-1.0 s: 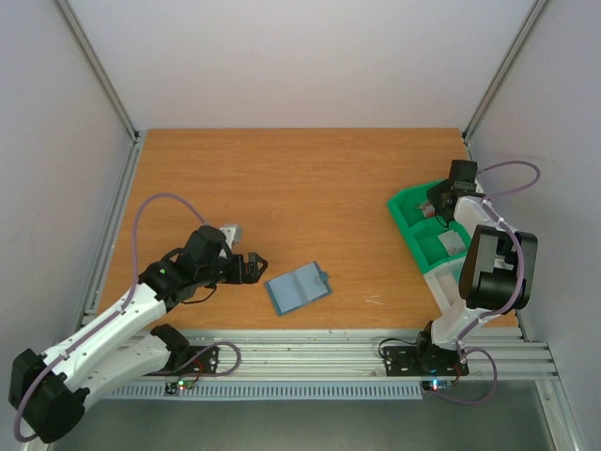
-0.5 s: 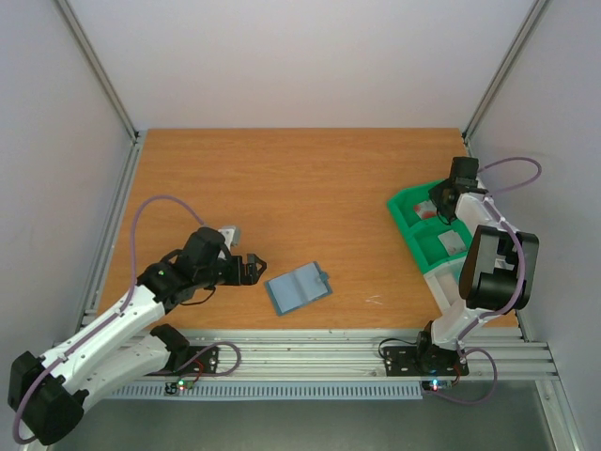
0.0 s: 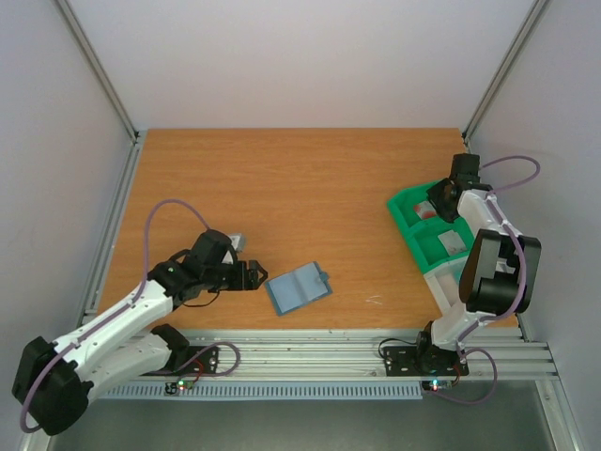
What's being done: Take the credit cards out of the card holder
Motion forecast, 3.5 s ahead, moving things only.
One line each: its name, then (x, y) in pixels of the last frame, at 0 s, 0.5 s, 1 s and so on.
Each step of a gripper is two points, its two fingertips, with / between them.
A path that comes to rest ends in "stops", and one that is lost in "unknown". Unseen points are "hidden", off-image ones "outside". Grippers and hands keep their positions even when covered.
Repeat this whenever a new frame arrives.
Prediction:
robot's left gripper: (243, 277)/(267, 277) (255, 286)/(271, 284) (265, 289)/(281, 284) (273, 288)/(285, 282) (277, 285)/(286, 280) (284, 280)/(284, 280) (261, 265)/(285, 257) (230, 228)/(262, 229)
robot's right gripper: (432, 199)/(437, 204) (393, 199)/(400, 202) (332, 240)/(340, 240) (317, 275)/(325, 274) (317, 284)/(321, 284) (316, 283)/(319, 283) (327, 265)/(342, 262) (345, 229)/(380, 218)

